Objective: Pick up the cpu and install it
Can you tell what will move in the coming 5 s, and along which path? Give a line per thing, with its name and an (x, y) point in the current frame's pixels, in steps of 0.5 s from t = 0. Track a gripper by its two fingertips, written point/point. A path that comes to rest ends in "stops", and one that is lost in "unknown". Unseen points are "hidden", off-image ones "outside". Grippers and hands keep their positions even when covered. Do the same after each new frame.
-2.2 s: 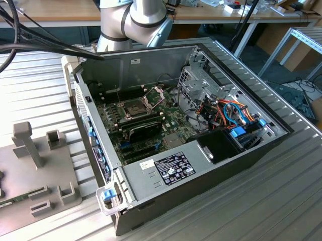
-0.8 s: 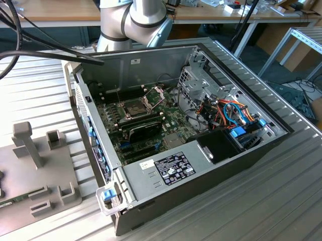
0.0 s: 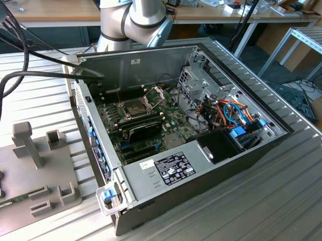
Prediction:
gripper: outside outside outside outside outside outside outside (1, 175)/outside (0, 175)/outside (1, 177)/outside (2, 178)/outside

